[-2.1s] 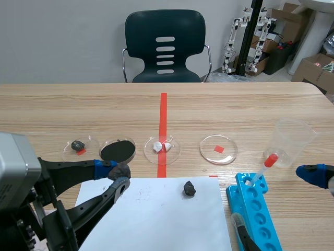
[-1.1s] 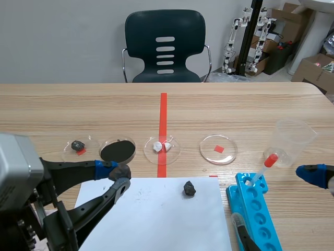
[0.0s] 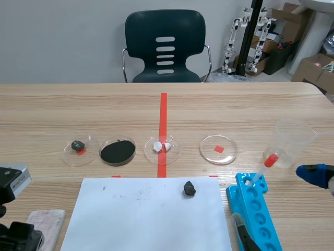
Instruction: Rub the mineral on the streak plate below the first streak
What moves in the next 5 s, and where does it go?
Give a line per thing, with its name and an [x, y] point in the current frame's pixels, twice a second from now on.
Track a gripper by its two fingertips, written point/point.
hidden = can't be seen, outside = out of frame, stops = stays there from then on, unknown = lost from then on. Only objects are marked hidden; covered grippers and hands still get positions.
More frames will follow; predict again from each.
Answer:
robot's left gripper: [27, 239]/[35, 239] outside [12, 247]/[22, 246] [15, 250]/[24, 249] outside outside outside/[50, 250] outside outside outside outside

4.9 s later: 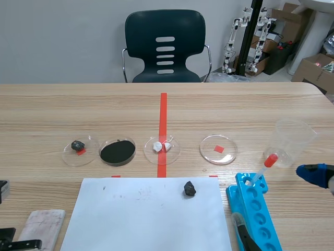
dark gray mineral: hidden hidden hidden hidden hidden hidden hidden hidden [95, 143] [95, 158] [95, 165]
robot's left gripper: outside outside outside outside outside/[52, 250] outside [4, 249]/[13, 248] [38, 172]/[45, 172] [88, 142]/[95, 145] [91, 159]/[97, 163] [90, 165]/[96, 169]

